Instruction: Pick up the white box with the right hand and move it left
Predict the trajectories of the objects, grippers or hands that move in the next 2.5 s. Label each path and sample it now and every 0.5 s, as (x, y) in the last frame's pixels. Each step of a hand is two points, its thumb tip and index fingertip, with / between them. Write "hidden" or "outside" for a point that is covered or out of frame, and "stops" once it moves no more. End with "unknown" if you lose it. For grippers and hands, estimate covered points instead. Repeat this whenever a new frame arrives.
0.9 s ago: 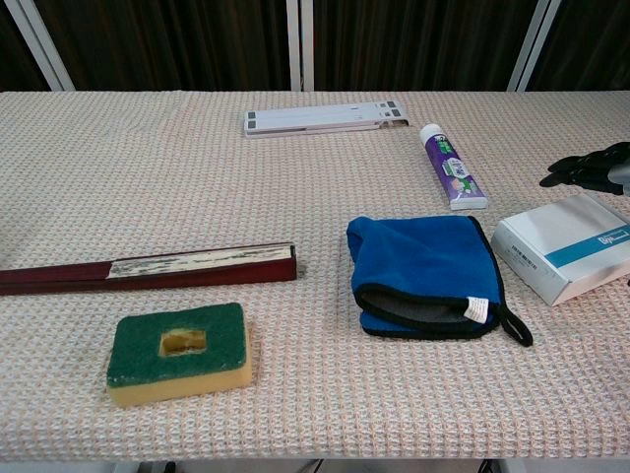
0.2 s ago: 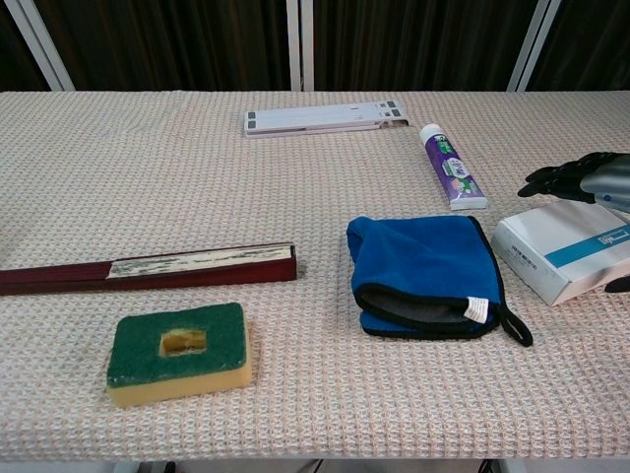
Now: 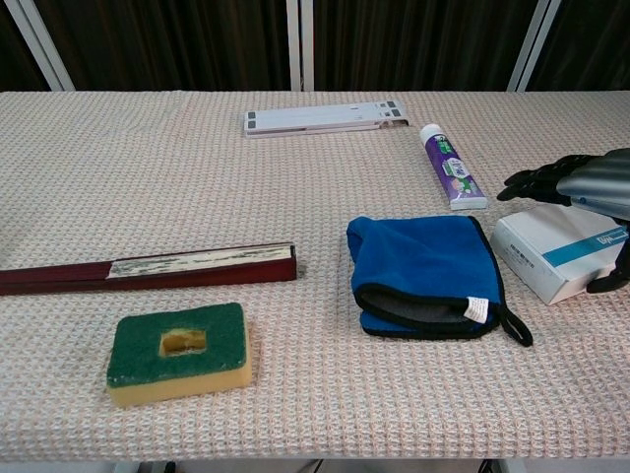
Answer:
white box with blue stripe: (567, 245) (565, 246) (555, 191) (408, 94) (321, 111) (287, 162)
right robot hand: (588, 288)/(498, 198) (579, 288)/(505, 208) (565, 240)/(499, 148) (405, 145)/(350, 45) (315, 151)/(270, 69) (297, 183)/(246, 105)

